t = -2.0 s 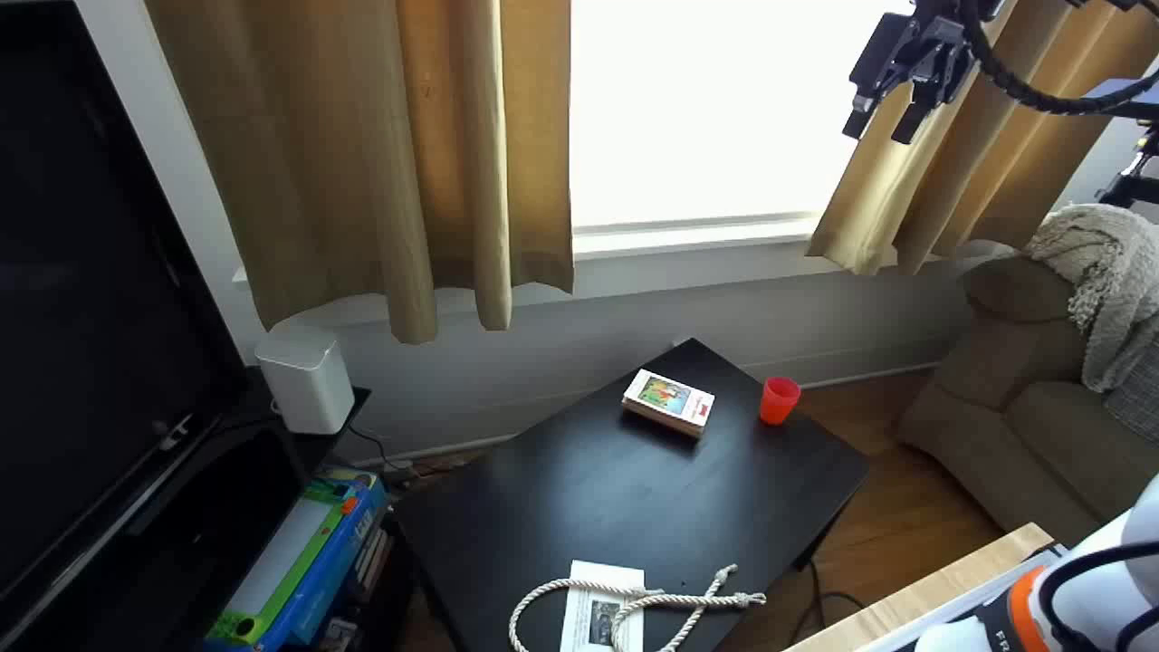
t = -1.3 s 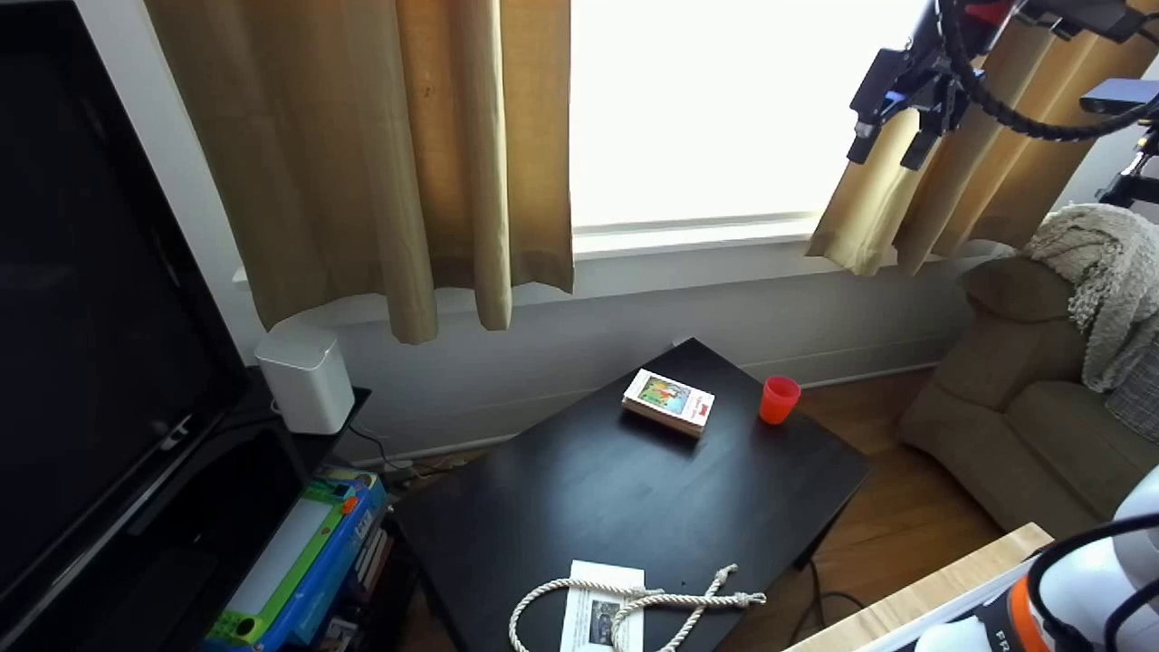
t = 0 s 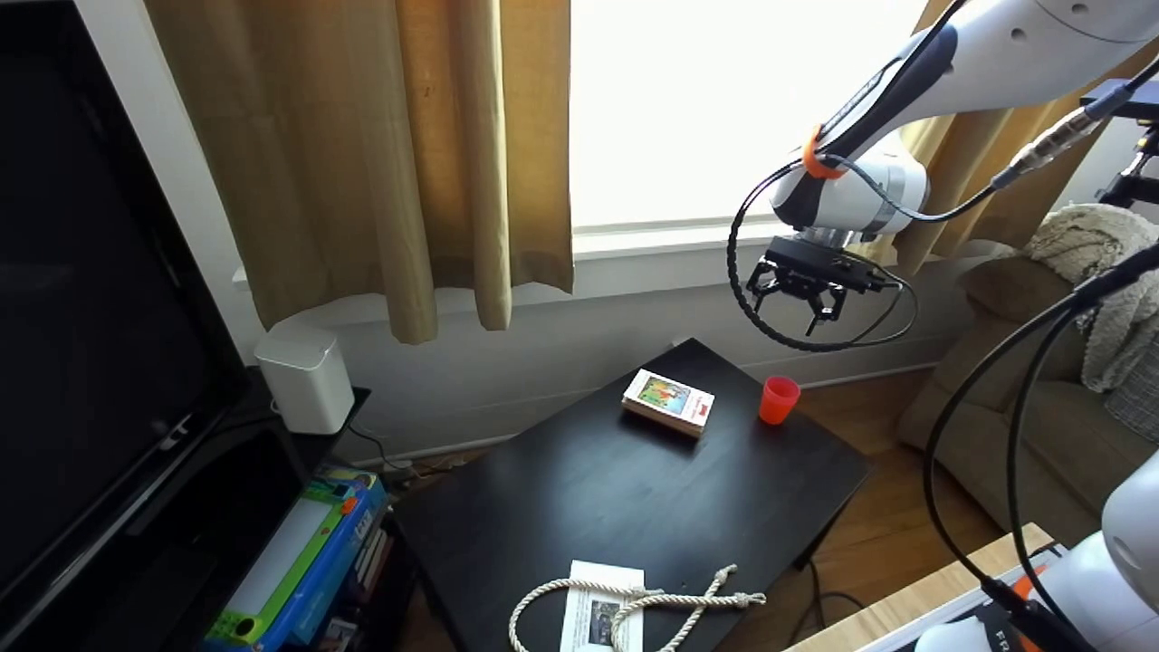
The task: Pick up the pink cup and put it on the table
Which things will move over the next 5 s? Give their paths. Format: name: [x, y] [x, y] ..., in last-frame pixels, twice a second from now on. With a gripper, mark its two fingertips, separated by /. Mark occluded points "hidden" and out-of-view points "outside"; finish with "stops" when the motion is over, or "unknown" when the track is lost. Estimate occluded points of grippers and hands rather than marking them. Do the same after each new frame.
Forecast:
gripper: [807, 332]/[758, 315] [820, 342]/[772, 323] [853, 382]/[810, 361] [854, 392]/[813, 371] [857, 392]/[817, 372] [851, 402]/[811, 385] [851, 404]/[810, 390] [836, 406]/[796, 391] [818, 403]/[786, 389] [805, 401]/[795, 396] [797, 393]/[796, 392]

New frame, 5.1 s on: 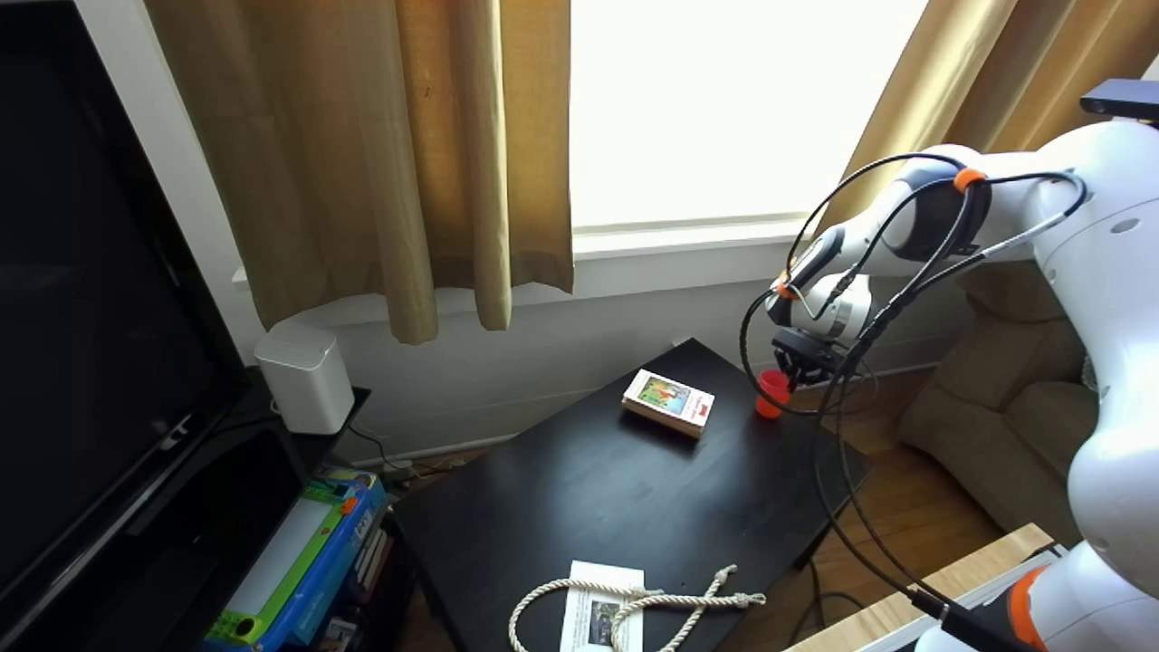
pink cup: [773, 393] [752, 390] [753, 395] [753, 402] [759, 400] [765, 397] [771, 395] [776, 386] [774, 383] [758, 398] [742, 417]
gripper: [794, 391]/[792, 390] [772, 388]/[771, 387] [774, 393]/[772, 392] [774, 400]/[772, 399] [780, 406]/[779, 405] [791, 398]/[789, 397] [794, 396]/[793, 395] [795, 394]/[794, 393] [800, 379]/[799, 378] [779, 397]/[778, 396] [763, 420]/[761, 419]

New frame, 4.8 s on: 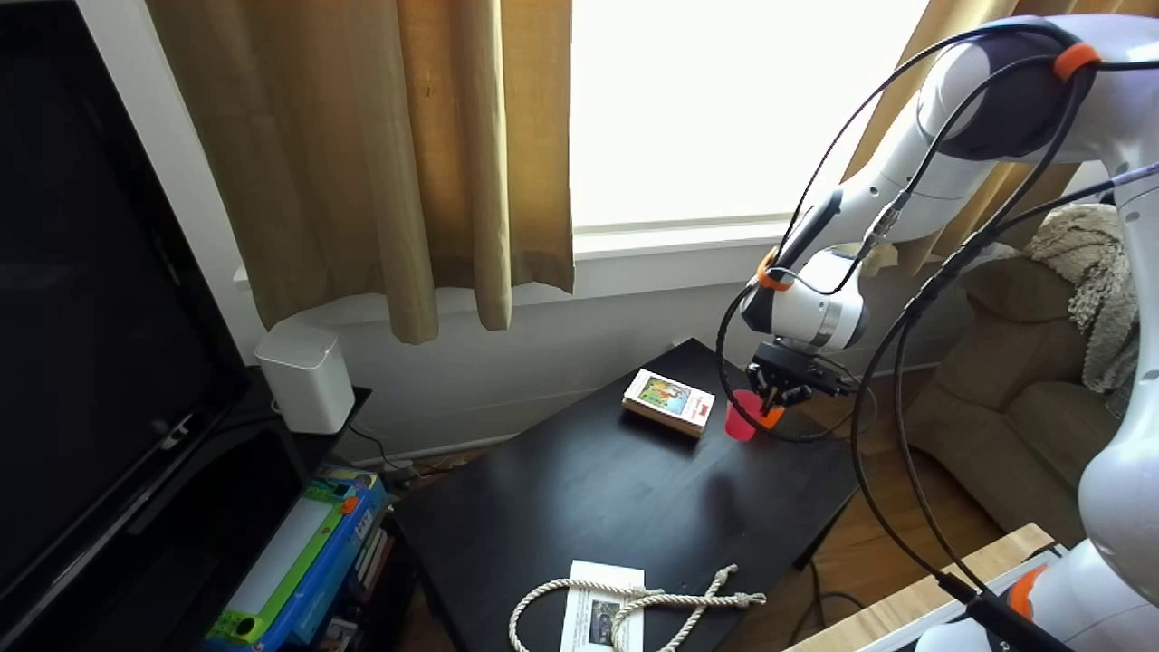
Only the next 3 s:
pink cup: [744, 415] [738, 422] [734, 429] [735, 438] [737, 447] stops
gripper: [765, 414]/[763, 414] [763, 419]/[761, 418] [753, 427]/[751, 426] [753, 440]/[751, 439] [768, 431]/[741, 423] [805, 403]/[761, 394] [823, 370]/[779, 373]

